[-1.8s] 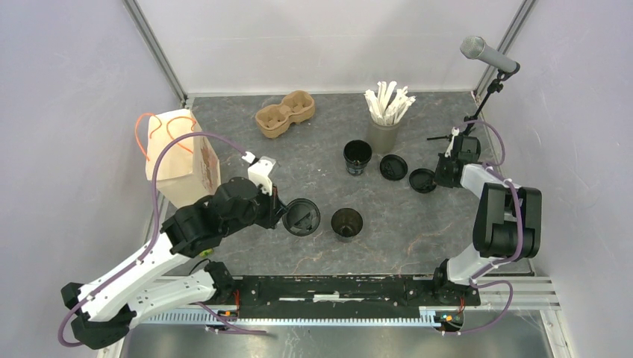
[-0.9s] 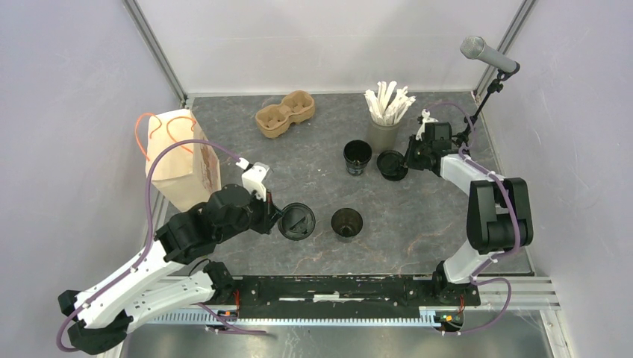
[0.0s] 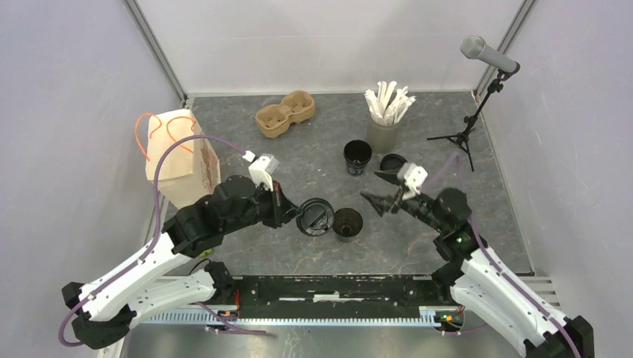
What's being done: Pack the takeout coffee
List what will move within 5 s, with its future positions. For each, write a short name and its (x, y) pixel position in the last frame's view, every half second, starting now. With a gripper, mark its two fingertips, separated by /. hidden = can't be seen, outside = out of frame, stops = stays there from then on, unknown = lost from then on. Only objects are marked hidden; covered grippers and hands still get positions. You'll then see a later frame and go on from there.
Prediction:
black cup lid: (315, 217) (342, 203) (349, 196) (346, 193) (343, 194) (344, 195) (342, 197) (348, 178) (353, 189) (346, 217) (348, 223)
robot's left gripper: (301, 209)/(301, 209) (333, 202)/(333, 202) (340, 196)/(340, 196) (338, 197)/(338, 197) (337, 198)/(337, 198) (337, 199)/(337, 199) (336, 199)/(336, 199) (315, 207)/(323, 194) (280, 199)/(302, 192) (293, 203)/(310, 195) (297, 214)/(312, 207)
robot's right gripper: (360, 192)/(373, 173) (356, 215)/(377, 182) (345, 215)/(368, 182) (337, 214)/(360, 181) (334, 213)/(357, 180) (332, 213)/(353, 181) (333, 211)/(352, 183) (338, 194)/(358, 166) (348, 204)/(366, 183) (346, 225)/(361, 204) (348, 229)/(361, 209)

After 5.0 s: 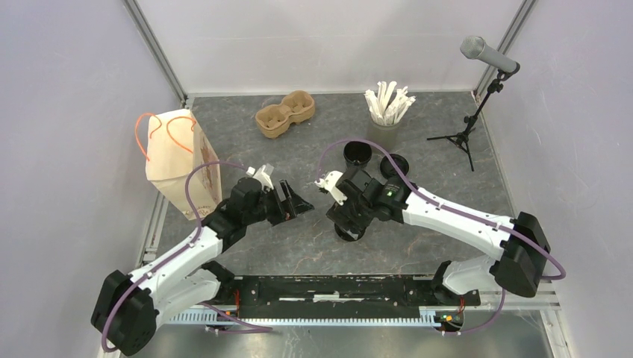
black cup lid: (348, 223) (345, 219) (344, 218) (343, 220) (343, 220) (343, 220) (342, 220) (343, 218) (343, 215) stops
black printed coffee cup: (348, 226) (345, 222) (344, 222) (343, 222) (343, 222) (343, 222) (342, 222) (343, 221) (343, 219) stops
robot's left gripper: (297, 214)/(312, 207) (305, 214)/(318, 207) (308, 215)/(320, 209) (312, 217)/(323, 211) (316, 220)/(327, 214) (316, 217)/(329, 212) (321, 213)/(337, 215) (321, 211)/(339, 215) (323, 207)/(340, 210) (325, 204)/(341, 207) (329, 201)/(342, 203)
robot's right gripper: (348, 229)/(361, 209) (345, 227)/(358, 206) (340, 229)/(352, 208) (338, 229)/(351, 206) (337, 225)/(349, 204) (338, 220)/(352, 198) (358, 220)/(376, 203) (350, 214)/(367, 198) (350, 211)/(364, 197) (349, 208)/(361, 196) (349, 202)/(356, 195)

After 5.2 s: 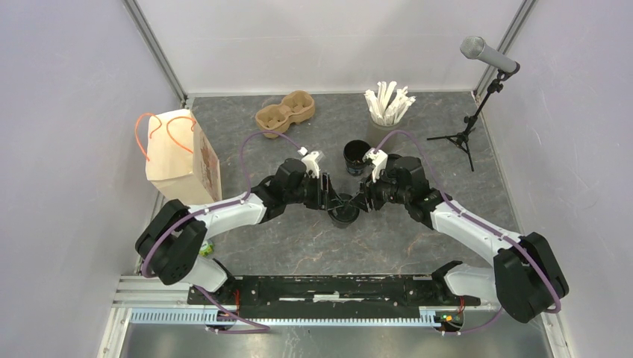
black cup lid: (343, 210) (346, 211) (347, 211) (346, 212) (348, 213) (351, 211) (353, 211) (357, 213) stops
black printed coffee cup: (343, 214) (346, 215) (347, 215) (346, 216) (348, 217) (351, 215) (353, 216) (357, 217) stops
robot's left gripper: (332, 200)/(342, 202) (335, 205)/(344, 204) (337, 205)/(344, 205) (336, 207)/(343, 207) (338, 207)/(345, 207) (341, 206)/(347, 206) (344, 206)/(349, 206) (349, 205)/(354, 206) (355, 205)/(360, 207) (347, 205)/(361, 209) (340, 209)/(352, 207)
robot's right gripper: (350, 201)/(357, 194) (350, 201)/(357, 194) (351, 203)/(358, 196) (351, 207)/(361, 198) (354, 205)/(364, 198) (358, 208)/(363, 206) (362, 209)/(366, 208) (365, 199)/(375, 195) (363, 209)/(372, 203) (364, 214)/(371, 209) (365, 213)/(371, 209)

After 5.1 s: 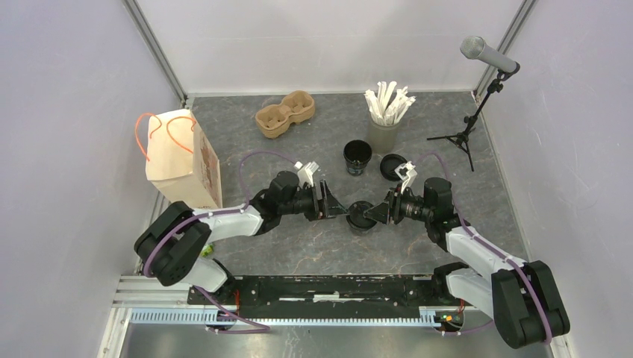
black cup lid: (361, 215) (362, 215) (362, 215) (363, 214) (364, 214) (365, 213) (367, 212) (368, 211) (370, 211) stops
robot's left gripper: (337, 214)/(348, 212) (346, 217)/(354, 213) (350, 217)/(354, 215) (351, 217)/(355, 215) (350, 216)/(357, 214) (352, 214)/(359, 212) (354, 214)/(360, 213) (354, 210)/(363, 209) (355, 211)/(362, 210) stops
robot's right gripper: (365, 213)/(371, 209) (365, 213)/(371, 209) (365, 213)/(371, 210) (366, 214)/(372, 211) (366, 213)/(373, 209) (368, 210)/(375, 207) (368, 210)/(375, 207) (373, 200)/(385, 196) (378, 199)/(386, 196) (371, 208)/(377, 205) (372, 206)/(377, 203)

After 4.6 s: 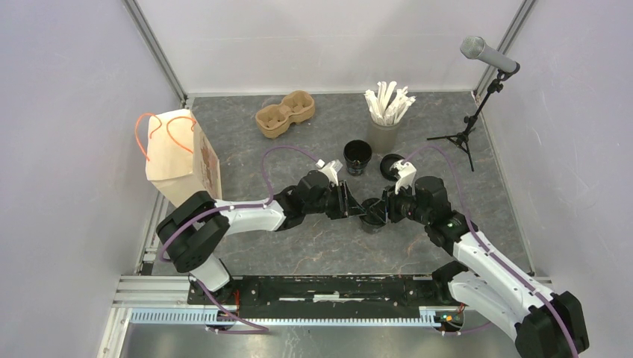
black cup lid: (373, 212) (374, 211) (375, 212) (373, 213) (373, 212) (372, 211) (371, 211) (374, 209) (395, 198) (417, 191) (424, 185)
black printed coffee cup: (372, 216) (373, 216) (374, 216) (373, 217) (373, 216) (372, 216) (372, 216) (375, 214) (394, 204) (416, 198) (423, 190)
robot's left gripper: (360, 213)/(365, 212) (359, 212)/(365, 211) (348, 202)/(365, 200) (306, 186)/(331, 192) (265, 207)/(290, 219) (264, 207)/(288, 219) (264, 207)/(288, 219) (263, 207)/(287, 219) (262, 207)/(286, 219) (260, 207)/(285, 220) (252, 201)/(280, 210)
robot's right gripper: (371, 207)/(377, 204) (372, 207)/(378, 204) (372, 208)/(385, 201) (369, 215)/(388, 199) (364, 219)/(384, 201) (362, 219)/(383, 201) (362, 217)/(383, 200) (362, 217)/(383, 200) (388, 199)/(414, 191) (407, 191)/(435, 187) (412, 184)/(441, 180)

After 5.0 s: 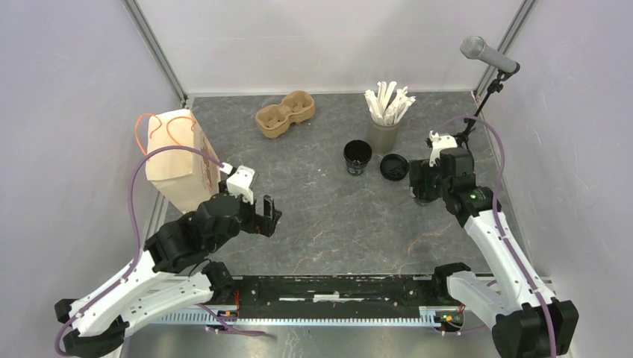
black cup lid: (424, 184) (415, 198) (409, 202) (400, 207) (397, 212) (395, 218) (395, 219) (399, 219) (401, 217) (395, 211) (373, 203)
black printed coffee cup: (423, 190) (415, 203) (409, 206) (400, 211) (399, 216) (402, 225) (404, 226) (407, 225) (408, 223) (401, 216) (376, 207)
robot's left gripper: (252, 201)/(280, 211) (254, 200)/(282, 209) (314, 196)/(336, 202) (362, 184)/(381, 186) (377, 197)/(395, 201) (376, 204)/(393, 207) (370, 208)/(386, 211) (381, 216)/(396, 226) (393, 212)/(399, 217) (389, 212)/(393, 215) (370, 186)/(374, 189)
robot's right gripper: (412, 184)/(441, 181) (403, 199)/(430, 195) (401, 200)/(427, 196) (388, 208)/(411, 202) (387, 209)/(409, 203) (386, 212)/(409, 206) (391, 209)/(414, 205) (408, 172)/(435, 165) (407, 176)/(433, 168) (408, 177)/(435, 168) (429, 175)/(460, 167)

